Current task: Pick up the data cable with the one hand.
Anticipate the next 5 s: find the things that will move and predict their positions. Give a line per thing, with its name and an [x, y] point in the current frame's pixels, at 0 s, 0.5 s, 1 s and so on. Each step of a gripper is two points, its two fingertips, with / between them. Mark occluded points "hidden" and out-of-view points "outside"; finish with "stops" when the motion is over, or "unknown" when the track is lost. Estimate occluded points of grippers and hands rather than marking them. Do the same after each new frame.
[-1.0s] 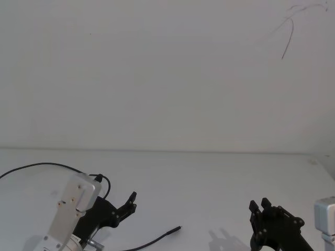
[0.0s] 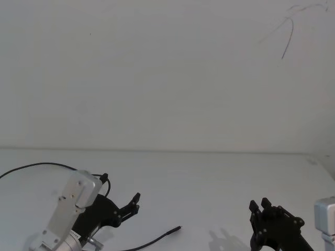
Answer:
black data cable: [94, 204] [94, 204] [94, 204] [94, 204] [94, 205] [94, 204] [93, 202] [93, 200] [95, 196] [97, 193] [98, 190]
robot's left gripper: [108, 174]/[139, 194] [119, 184]/[144, 209] [124, 218]/[142, 248] [122, 230]/outside [122, 231]/outside [124, 238]/[130, 249] [125, 243]/[126, 245] [129, 237]/[130, 239] [133, 221]/[134, 223] [128, 212]/[129, 214] [126, 209]/[127, 211]
robot's right gripper: [251, 203]/[261, 200] [251, 203]/[261, 200] [251, 203]/[261, 200] [251, 203]/[261, 200] [251, 203]/[261, 200] [251, 203]/[261, 200] [251, 203]/[261, 200] [251, 203]/[261, 200] [251, 203]/[261, 200] [251, 201]/[260, 199] [247, 180]/[257, 178]

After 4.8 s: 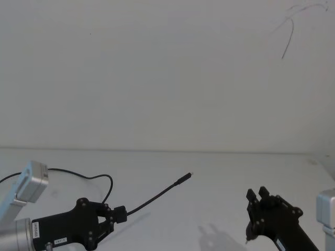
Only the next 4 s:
robot's right gripper: [249, 192]/[258, 190] [245, 163]/[254, 161] [244, 142]/[254, 140] [242, 132]/[253, 131] [231, 127]/[241, 125] [205, 127]/[215, 125] [197, 125]/[207, 123] [196, 123]/[206, 120] [198, 121]/[208, 118]

